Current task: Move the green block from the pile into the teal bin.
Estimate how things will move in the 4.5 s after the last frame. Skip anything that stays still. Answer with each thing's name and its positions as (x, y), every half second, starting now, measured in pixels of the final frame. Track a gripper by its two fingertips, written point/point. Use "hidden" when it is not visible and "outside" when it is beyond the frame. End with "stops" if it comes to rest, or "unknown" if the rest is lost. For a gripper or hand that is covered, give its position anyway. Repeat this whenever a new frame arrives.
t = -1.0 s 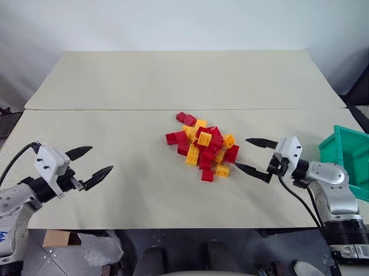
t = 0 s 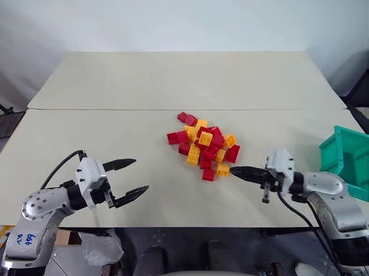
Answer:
green block: hidden hidden (215, 139) (217, 140) (217, 140) (217, 140) (221, 126) (318, 110) (364, 144) (340, 171)
pile of red and yellow blocks: (203, 145) (203, 145) (205, 137) (209, 138) stops
left gripper: (136, 160)/(149, 186) (129, 155)/(145, 179) (130, 150)/(146, 173) (129, 151)/(145, 173) (129, 151)/(145, 173) (130, 151)/(146, 173) (138, 146)/(153, 170) (174, 141)/(185, 169) (179, 141)/(188, 170) (152, 138)/(164, 162)
right gripper: (230, 168)/(230, 171) (187, 148)/(187, 150) (217, 126)/(217, 128) (250, 132)/(247, 137) (227, 125)/(217, 146) (220, 126)/(209, 144) (220, 116)/(212, 132) (322, 101)/(304, 113) (357, 141)/(352, 143) (335, 106)/(308, 124)

